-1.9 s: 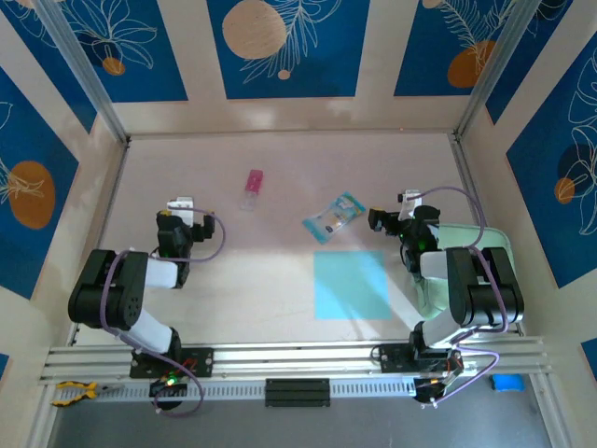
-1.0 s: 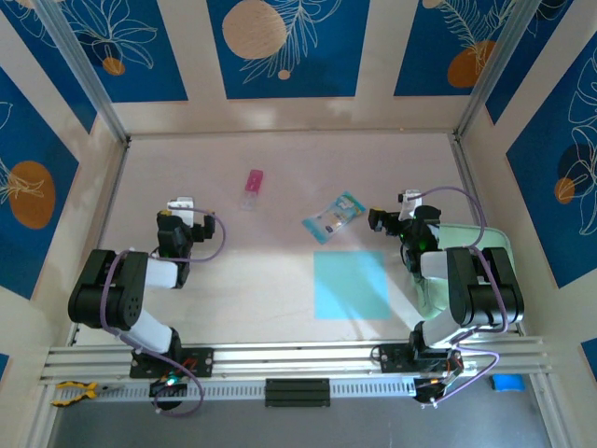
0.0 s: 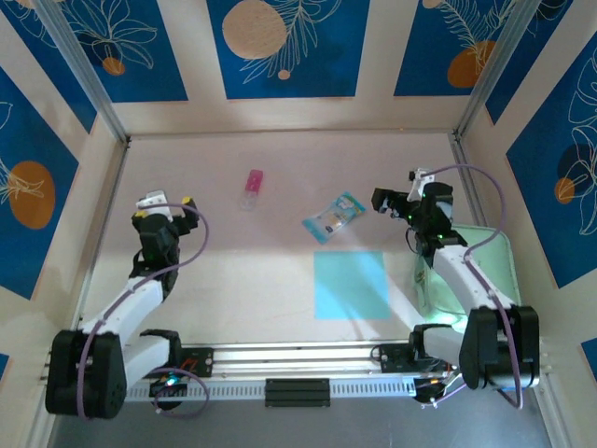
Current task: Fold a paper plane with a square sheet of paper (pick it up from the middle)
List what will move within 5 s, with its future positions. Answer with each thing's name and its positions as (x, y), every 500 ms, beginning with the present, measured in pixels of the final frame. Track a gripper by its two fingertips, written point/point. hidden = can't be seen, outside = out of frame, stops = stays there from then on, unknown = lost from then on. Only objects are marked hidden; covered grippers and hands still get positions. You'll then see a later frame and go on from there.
light blue paper sheet: (352, 285) (352, 285) (352, 285) (352, 285) (334, 292) (315, 291) (300, 284) (298, 282) stops
robot's left gripper: (150, 210)/(184, 201) (166, 223)/(194, 209) (180, 236)/(204, 220) (199, 247)/(221, 231) (205, 250)/(226, 232) (203, 247)/(224, 231) (209, 247)/(229, 233) (249, 256)/(273, 252) (281, 263)/(309, 267) (279, 275)/(308, 277) (285, 276)/(314, 278)
robot's right gripper: (380, 191)/(411, 194) (357, 224)/(381, 236) (341, 254)/(366, 268) (338, 264)/(364, 280) (322, 269)/(348, 286) (304, 270)/(329, 290) (286, 257)/(311, 277) (319, 247)/(343, 268) (340, 255)/(363, 278) (347, 259)/(369, 282) (347, 262)/(369, 285)

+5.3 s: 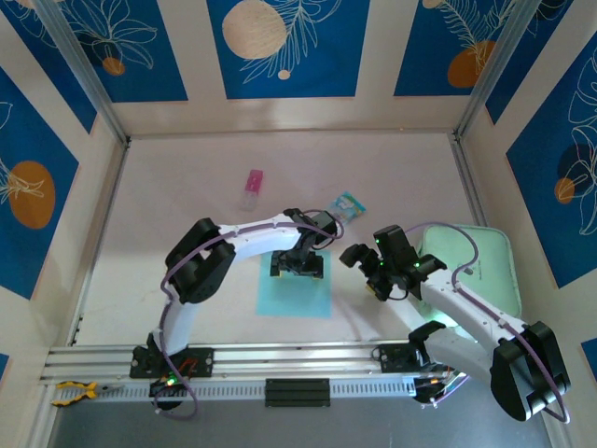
light blue paper sheet: (295, 283) (295, 283) (295, 283) (295, 283) (295, 283) (295, 283) (295, 283) (295, 283) (296, 280) (308, 264) (324, 263)
robot's left gripper: (282, 276)/(311, 277) (280, 276)/(309, 278) (280, 279)/(309, 280) (280, 281)/(309, 282) (280, 281)/(309, 282) (280, 281)/(309, 282) (281, 281)/(309, 282) (282, 281)/(308, 282) (289, 277)/(304, 278) (296, 261)/(308, 260) (315, 261)/(322, 257)
robot's right gripper: (346, 261)/(368, 284) (344, 260)/(366, 283) (344, 261)/(366, 284) (345, 265)/(367, 288) (346, 265)/(367, 288) (347, 265)/(368, 288) (347, 267)/(370, 290) (348, 267)/(370, 290) (341, 261)/(365, 280) (353, 253)/(380, 269) (347, 246)/(370, 262)

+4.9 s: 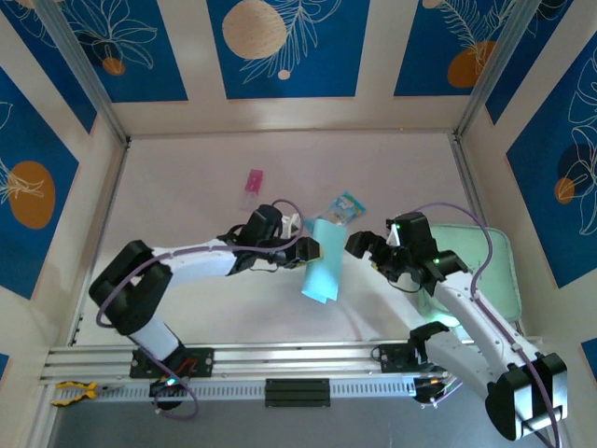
light blue paper sheet: (325, 260) (320, 276) (314, 279) (311, 278) stops
robot's left gripper: (314, 258)/(322, 254) (310, 274)/(318, 269) (303, 278)/(311, 273) (296, 278)/(309, 272) (284, 278)/(298, 275) (282, 278)/(297, 276) (281, 278)/(299, 277) (282, 278)/(301, 276) (284, 278)/(301, 274) (292, 281)/(303, 277) (291, 282)/(301, 279)
robot's right gripper: (349, 247)/(373, 263) (334, 254)/(354, 268) (333, 259)/(352, 275) (330, 264)/(350, 280) (328, 268)/(345, 281) (324, 275)/(329, 279) (317, 276)/(318, 277) (311, 278)/(311, 279) (317, 277)/(317, 278) (316, 278)/(317, 278) (320, 264)/(324, 267)

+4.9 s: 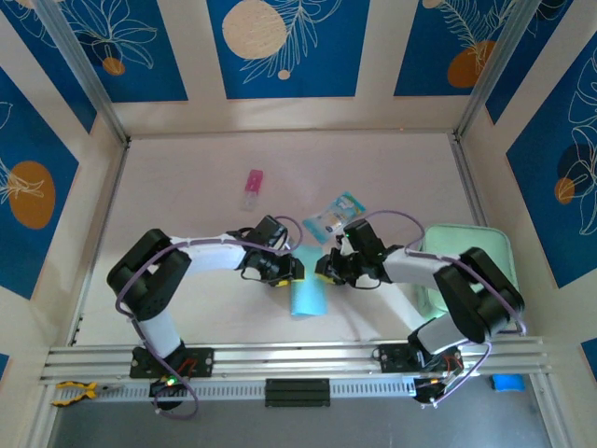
robot's right gripper: (316, 272)/(321, 275) (345, 265)/(350, 269) (350, 274)/(355, 278) stops

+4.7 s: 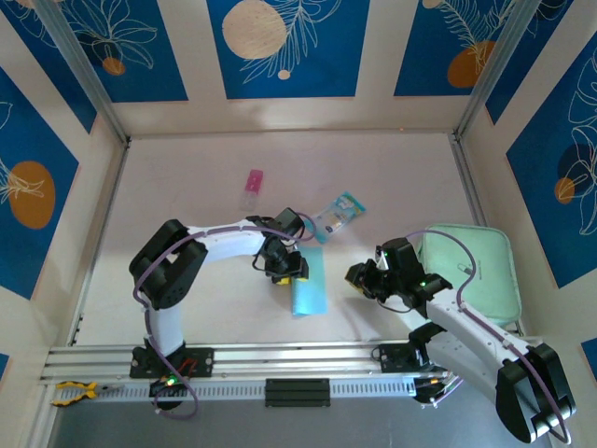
robot's left gripper: (289, 282)/(302, 280) (289, 282)/(302, 280) (289, 282)/(302, 280) (289, 282)/(302, 280) (289, 282)/(302, 280) (289, 282)/(302, 280) (281, 272)/(297, 270) (284, 277)/(298, 275) (284, 278)/(295, 276) (284, 277)/(298, 275) (293, 284)/(307, 282)
robot's right gripper: (347, 277)/(352, 282) (346, 277)/(351, 282) (345, 279)/(350, 283) (338, 280)/(339, 280) (318, 272)/(318, 273) (314, 276)/(314, 277) stops

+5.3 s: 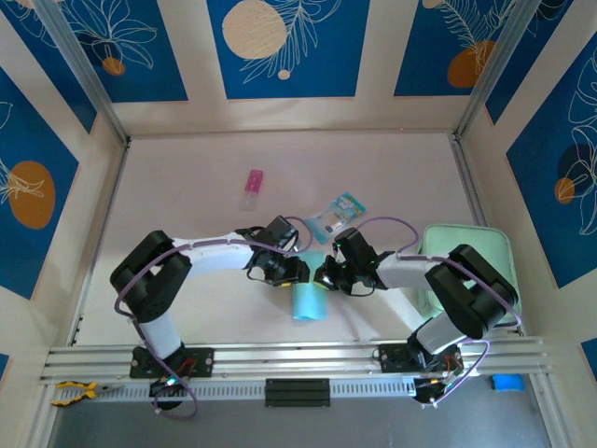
robot's right gripper: (316, 280)/(316, 281) (316, 281)/(316, 281) (316, 281)/(316, 281) (316, 281)/(316, 281) (316, 281)/(316, 281) (323, 261)/(324, 262) (347, 273)/(348, 274) (347, 275)/(348, 276) (347, 275)/(348, 276) (346, 275)/(348, 276) (337, 277)/(337, 277)

